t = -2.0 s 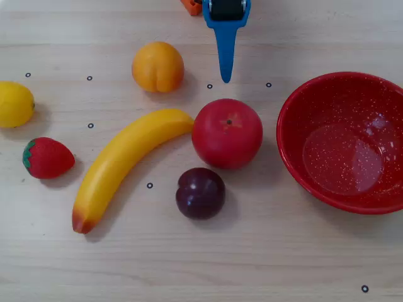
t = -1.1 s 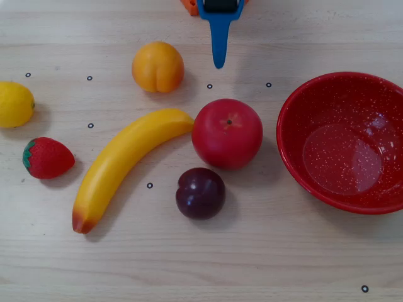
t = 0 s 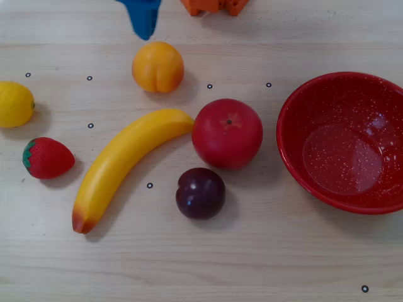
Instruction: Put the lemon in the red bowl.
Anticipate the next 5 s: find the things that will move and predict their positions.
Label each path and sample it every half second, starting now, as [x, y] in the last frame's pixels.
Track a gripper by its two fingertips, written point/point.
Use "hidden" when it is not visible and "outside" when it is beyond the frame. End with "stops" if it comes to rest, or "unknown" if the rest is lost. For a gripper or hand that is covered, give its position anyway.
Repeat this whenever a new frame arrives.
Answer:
blue gripper: [149, 38]/[145, 40] [82, 47]/[76, 50] [38, 45]/[31, 50] [27, 46]/[21, 57] [17, 46]/[10, 63] [6, 47]/[0, 69] [8, 70]/[0, 110] [16, 83]/[0, 128] [19, 92]/[0, 136] [20, 98]/[0, 142] [20, 98]/[0, 142]

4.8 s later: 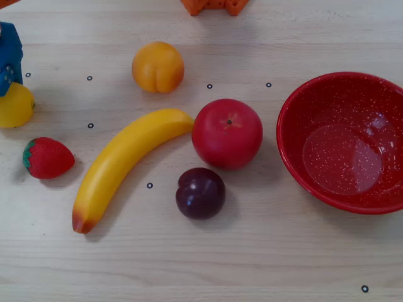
yellow lemon: [9, 104] [9, 104] [10, 103] [10, 103] [6, 106] [23, 96] [49, 71] [135, 70] [236, 74] [332, 80] [372, 103]
blue gripper: [20, 98]/[0, 142] [20, 98]/[0, 142] [20, 98]/[0, 137] [19, 98]/[0, 133] [15, 99]/[0, 136] [33, 89]/[14, 127] [57, 66]/[40, 107] [135, 65]/[135, 107] [227, 70]/[246, 113] [312, 76]/[355, 115] [348, 99]/[399, 133]

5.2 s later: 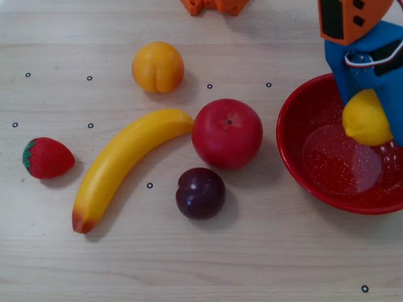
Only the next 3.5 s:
yellow lemon: [373, 117] [371, 157] [363, 176] [365, 173] stops
blue gripper: [351, 112]/[401, 145] [343, 113]/[401, 142] [341, 95]/[350, 103] [291, 66]/[294, 71] [232, 75]/[233, 79] [210, 80]/[210, 84] stops

